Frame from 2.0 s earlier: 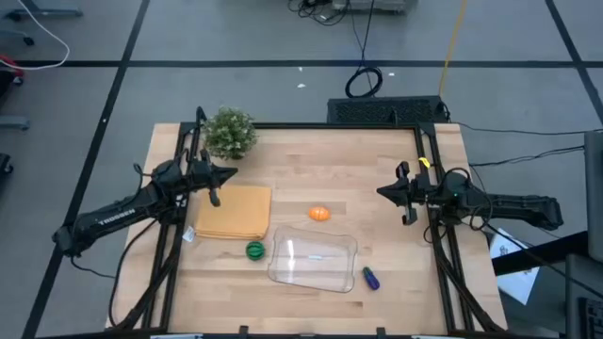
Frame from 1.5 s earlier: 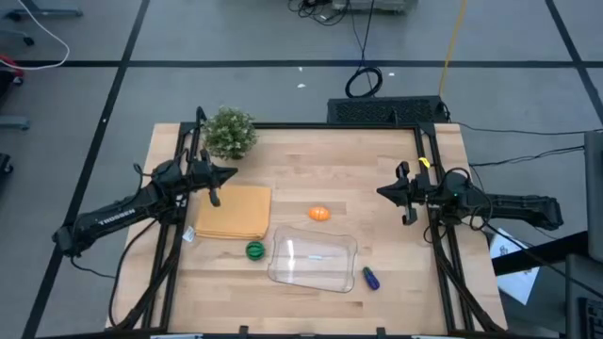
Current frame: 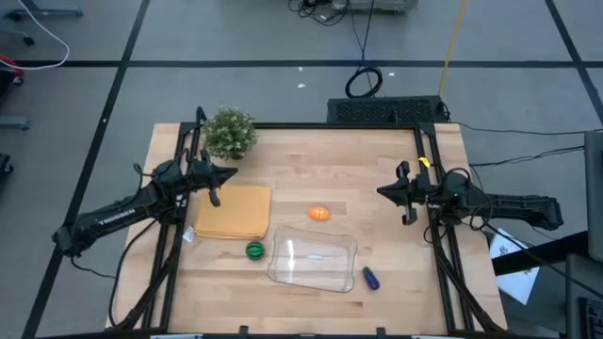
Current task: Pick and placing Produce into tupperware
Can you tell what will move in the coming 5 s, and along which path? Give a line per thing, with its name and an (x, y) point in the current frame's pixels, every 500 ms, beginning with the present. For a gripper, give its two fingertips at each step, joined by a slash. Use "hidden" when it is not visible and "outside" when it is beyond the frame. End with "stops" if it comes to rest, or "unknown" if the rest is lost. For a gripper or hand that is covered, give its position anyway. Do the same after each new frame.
robot's left gripper: (238, 170)/(238, 170) (238, 170)/(238, 170) (237, 169)/(237, 169) (235, 177)/(235, 177) (226, 179)/(226, 179) (234, 194)/(234, 194) (246, 204)/(245, 205) (249, 200)/(249, 211) (251, 208)/(250, 224) (253, 218)/(250, 239) (253, 224)/(250, 244)

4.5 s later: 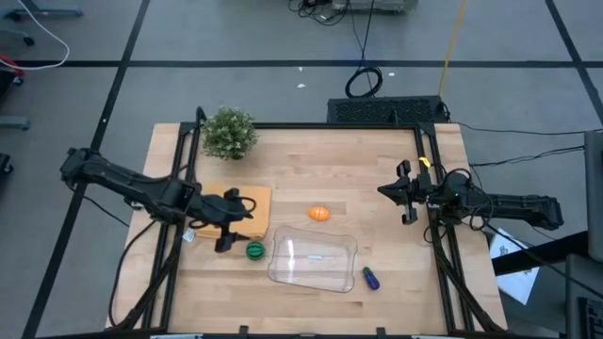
robot's left gripper: (253, 218)/(250, 239) (253, 224)/(250, 244) (253, 228)/(251, 248) (255, 232)/(254, 252) (255, 234)/(254, 254) (256, 237)/(255, 257) (256, 236)/(255, 259) (255, 239)/(254, 262) stops

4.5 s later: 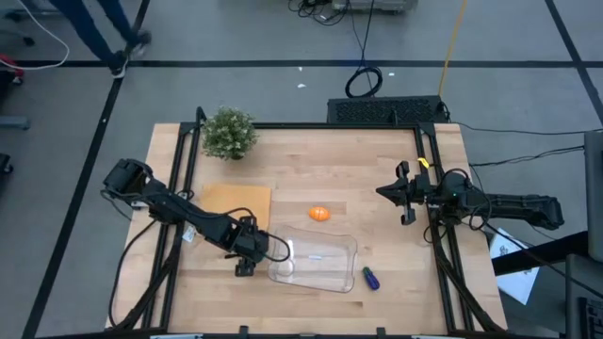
green toy watermelon: hidden hidden hidden (251, 230) (243, 215) (233, 203) (223, 193) (229, 193) stops
robot's left gripper: (259, 242)/(258, 260) (259, 241)/(256, 261) (258, 235)/(255, 253) (258, 222)/(254, 241) (252, 205)/(249, 225) (244, 195)/(240, 217) (233, 182)/(230, 205) (239, 183)/(236, 205) (237, 179)/(235, 200) (242, 182)/(241, 202) (239, 186)/(236, 207)

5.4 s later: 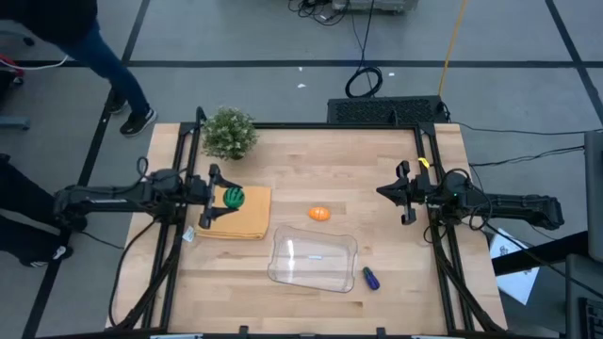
green toy watermelon: (234, 198) (234, 202) (236, 197) (236, 195) (241, 195) (254, 201) (267, 208) (277, 213) (287, 218) (295, 224) (298, 232)
robot's left gripper: (242, 189)/(239, 209) (242, 194)/(238, 213) (244, 189)/(241, 208) (244, 188)/(242, 207) (246, 183)/(244, 203) (265, 195)/(260, 215) (277, 201)/(271, 221) (289, 200)/(283, 222) (299, 211)/(291, 232) (305, 217)/(298, 237) (307, 224)/(301, 244)

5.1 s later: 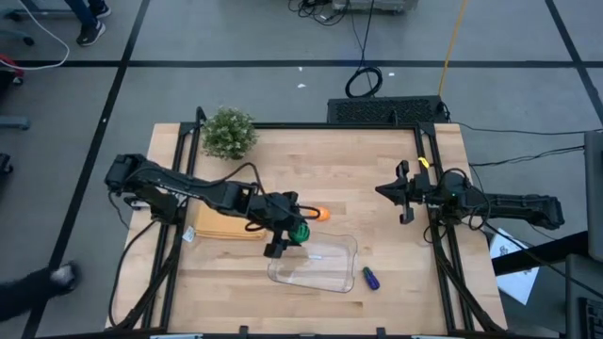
green toy watermelon: (299, 233) (299, 239) (299, 246) (300, 254) (302, 257) (307, 251) hidden hidden hidden hidden hidden
robot's left gripper: (306, 224)/(301, 244) (305, 231)/(300, 250) (308, 238)/(302, 257) (309, 245)/(303, 264) (311, 249)/(305, 268) (310, 240)/(307, 261) (307, 241)/(304, 261) (305, 245)/(301, 265) stops

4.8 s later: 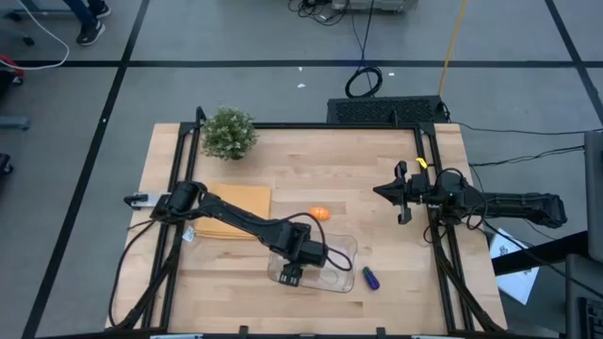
robot's left gripper: (304, 249)/(299, 268) (305, 250)/(300, 269) (307, 249)/(302, 267) (303, 249)/(298, 267) (301, 249)/(295, 267) (302, 249)/(296, 267) (302, 250)/(295, 269) (303, 249)/(296, 270) (303, 248)/(295, 270) (300, 244)/(292, 266) (301, 230)/(298, 241)

